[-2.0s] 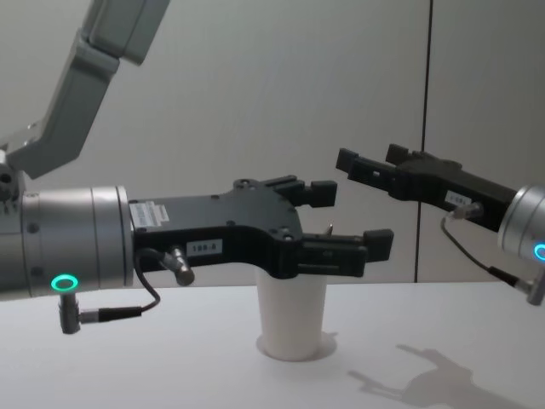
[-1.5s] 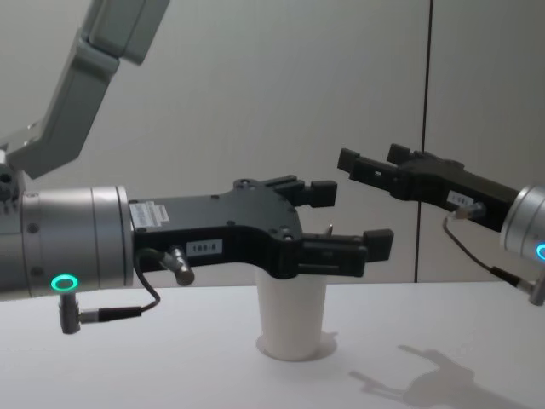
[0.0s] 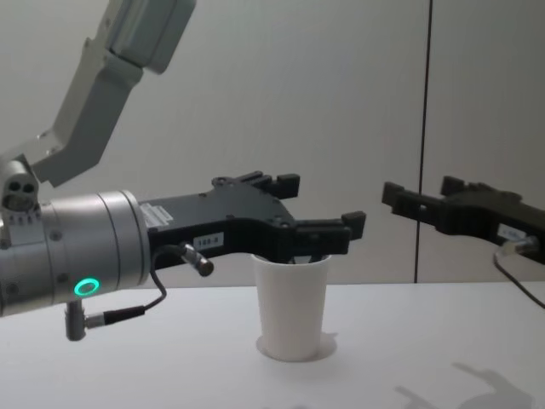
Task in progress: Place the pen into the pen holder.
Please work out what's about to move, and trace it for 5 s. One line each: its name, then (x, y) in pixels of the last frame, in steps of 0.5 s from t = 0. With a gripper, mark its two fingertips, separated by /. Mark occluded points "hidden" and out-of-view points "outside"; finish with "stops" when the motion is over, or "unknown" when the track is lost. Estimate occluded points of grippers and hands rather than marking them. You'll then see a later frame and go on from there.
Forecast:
left gripper: (293, 185)/(358, 225) (262, 182)/(332, 216) (228, 181)/(302, 210) (215, 181)/(291, 209) (203, 180)/(280, 207) (192, 180)/(271, 206) stops
right gripper: (389, 193)/(449, 186) (425, 211)/(492, 203) (463, 223)/(539, 212) (467, 224)/(541, 213) (471, 224)/(543, 213) stops

